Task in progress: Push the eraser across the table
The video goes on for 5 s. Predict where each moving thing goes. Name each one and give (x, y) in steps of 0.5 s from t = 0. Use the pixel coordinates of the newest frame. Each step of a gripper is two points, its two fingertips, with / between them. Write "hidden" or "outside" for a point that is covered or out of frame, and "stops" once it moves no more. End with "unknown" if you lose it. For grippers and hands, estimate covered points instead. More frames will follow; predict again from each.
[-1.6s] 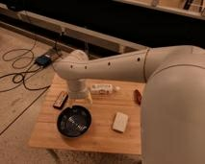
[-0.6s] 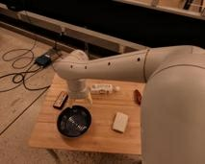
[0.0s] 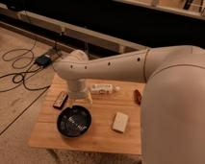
robot's right gripper: (72, 108)/(92, 106) (72, 108)/(92, 106) (72, 108)/(92, 106) (72, 108)/(92, 106) (73, 101)/(92, 99) (69, 95)/(87, 91) (64, 90)/(81, 85) (62, 89)/(78, 84) (62, 89)/(78, 84) (56, 89)/(73, 83) (49, 89)/(66, 84)

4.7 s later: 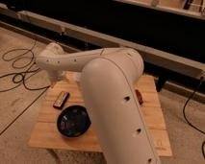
black eraser with orange label: (61, 100) (61, 100) (61, 100) (61, 100) (61, 100) (61, 100) (61, 100) (61, 100) (62, 101) (63, 103) (66, 105)
robot's right gripper: (53, 89)/(70, 83) (46, 91)/(63, 86) (44, 93)/(61, 87) (43, 95)/(59, 89) (41, 97)/(57, 91) (40, 100)/(56, 93) (41, 101)/(56, 94) (41, 104)/(56, 96) (42, 105)/(57, 98) (46, 107)/(61, 100) (51, 109)/(66, 102)

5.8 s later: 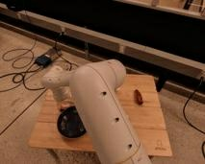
black eraser with orange label: (69, 104) (71, 104) (77, 103) (85, 104) (91, 104) (98, 105) (102, 105) stops
robot's right gripper: (59, 110)/(74, 102) (63, 109)/(78, 102) (70, 110)/(84, 103) (77, 109)/(92, 103) (83, 108)/(98, 103) (89, 107)/(104, 104) (94, 107)/(110, 105) (96, 108)/(112, 107) stops

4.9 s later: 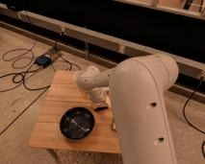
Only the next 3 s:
robot's right gripper: (96, 109)/(112, 108) (95, 105)/(111, 104) (94, 103)/(110, 102) (91, 101)/(107, 100) (90, 103)/(105, 102) (91, 105)/(106, 105) (96, 107)/(111, 107)

